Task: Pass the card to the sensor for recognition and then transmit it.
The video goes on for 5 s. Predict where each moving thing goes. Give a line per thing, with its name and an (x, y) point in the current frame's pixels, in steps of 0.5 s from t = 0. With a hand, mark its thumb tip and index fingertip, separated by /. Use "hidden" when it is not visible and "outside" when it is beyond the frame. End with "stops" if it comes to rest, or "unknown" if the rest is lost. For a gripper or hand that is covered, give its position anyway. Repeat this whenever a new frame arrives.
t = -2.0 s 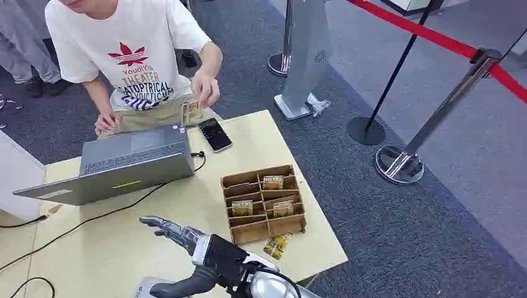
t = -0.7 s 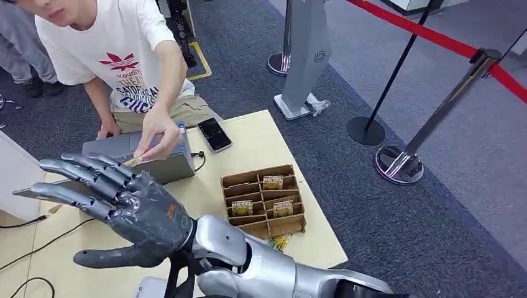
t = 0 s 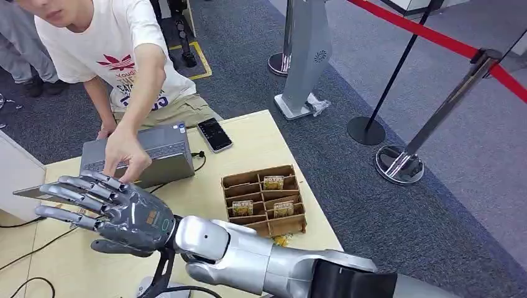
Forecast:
yellow printed card: (100, 203) (100, 219) (106, 194) (113, 186) (120, 183) (105, 183) (113, 190) (111, 184) (110, 177) (92, 183) (60, 235)
robot hand: (92, 245)/(36, 211) (101, 233)/(43, 207) (107, 203)/(80, 189) (106, 192)/(90, 182) (104, 186)/(93, 178) (102, 188)/(76, 164) (106, 202)/(63, 153) (103, 191)/(76, 161) (99, 179)/(88, 170) (86, 184)/(77, 174) (64, 236)/(48, 225)
human hand on the right: (105, 181)/(119, 184) (113, 180)/(128, 185) (120, 160)/(137, 165) (131, 158)/(147, 165) (142, 160)/(157, 170) (139, 158)/(155, 170) (133, 154)/(149, 165) (131, 152)/(147, 163) (129, 151)/(146, 160) (173, 138)/(187, 143) (242, 123)/(249, 126)

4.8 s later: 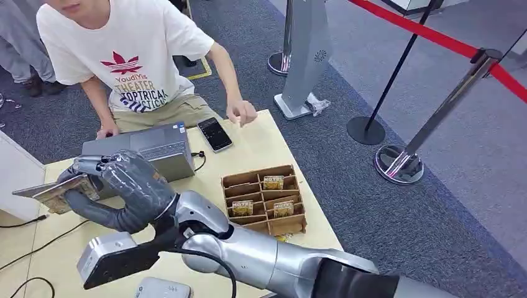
yellow printed card: (67, 194) (51, 296) hidden hidden (136, 297) hidden hidden (158, 284) (115, 234) (113, 174) (119, 123)
robot hand: (68, 194)/(59, 181) (58, 297)/(32, 290) (103, 297)/(89, 297) (118, 297)/(105, 295) (133, 297)/(124, 288) (149, 296)/(143, 279) (158, 291)/(153, 272) (158, 277)/(155, 260) (118, 226)/(115, 211) (117, 169)/(119, 152) (124, 119)/(128, 103)
human hand on the right: (236, 122)/(242, 125) (252, 124)/(259, 127) (251, 126)/(258, 127) (251, 126)/(258, 127) (252, 125)/(258, 126) (252, 126)/(259, 126) (253, 127)/(259, 127) (253, 127)/(259, 127) (255, 128)/(262, 126) (207, 125)/(217, 128) (148, 122)/(156, 133)

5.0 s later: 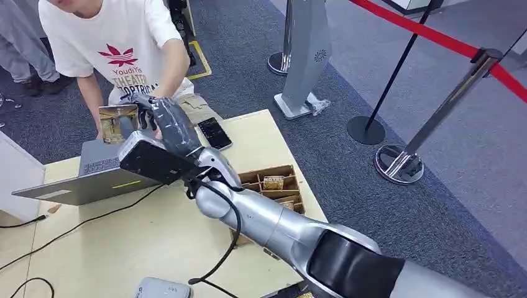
yellow printed card: (119, 123) (133, 120) (128, 145) (169, 144) (211, 144) (253, 143) (254, 143) (254, 143) (254, 144) stops
robot hand: (124, 119)/(128, 103) (136, 119)/(132, 105) (137, 151)/(125, 101) (156, 171)/(146, 121) (174, 191)/(167, 141) (193, 212)/(188, 161) (199, 211)/(187, 179) (208, 207)/(198, 187) (220, 199)/(212, 185) (231, 191)/(227, 177) (234, 189)/(231, 178)
human hand on the left: (113, 134)/(107, 140) (113, 134)/(106, 140) (114, 134)/(107, 140) (125, 130)/(119, 137) (137, 125)/(131, 134) (149, 121)/(143, 132) (149, 122)/(145, 137) (147, 122)/(144, 137) (134, 123)/(129, 134) (116, 126)/(109, 132) (114, 134)/(107, 140)
human hand on the right: (148, 122)/(156, 133) (130, 133)/(144, 138) (138, 134)/(146, 142) (175, 135)/(182, 139) (211, 135)/(218, 137) (247, 136)/(254, 135) stops

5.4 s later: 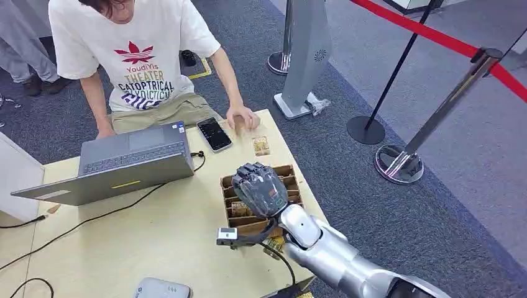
yellow printed card: (261, 146) (261, 146) (260, 146) (255, 144) (250, 139) (250, 138) (250, 137) (251, 137) (251, 137) hidden hidden
robot hand: (236, 189)/(233, 180) (237, 193)/(234, 184) (238, 195)/(233, 183) (238, 193)/(233, 182) (238, 191)/(234, 179) (239, 191)/(235, 180) (238, 190)/(235, 183) (230, 179)/(227, 171) (221, 169)/(219, 160) (203, 140)/(202, 132) (176, 119)/(175, 111)
human hand on the right: (233, 128)/(249, 128) (252, 137)/(259, 136) (250, 143)/(265, 138) (249, 139)/(262, 135) (244, 135)/(257, 132) (244, 135)/(254, 132) (245, 133)/(253, 132) (246, 133)/(253, 131) (246, 133)/(254, 131) (214, 118)/(222, 125) (179, 107)/(188, 116)

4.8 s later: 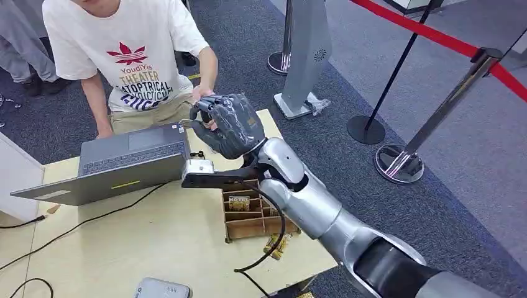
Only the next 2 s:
yellow printed card: (188, 120) (148, 112) (170, 95) (214, 118) (249, 136)
robot hand: (192, 123)/(192, 115) (152, 113)/(150, 105) (159, 148)/(132, 104) (158, 198)/(151, 138) (156, 239)/(166, 165)
human hand on the left: (113, 134)/(106, 140) (113, 134)/(106, 140) (113, 134)/(106, 140) (123, 129)/(119, 134) (132, 124)/(128, 129)
human hand on the right: (194, 109)/(203, 121) (156, 103)/(164, 109) (170, 93)/(177, 97) (212, 117)/(222, 117) (245, 137)/(258, 133)

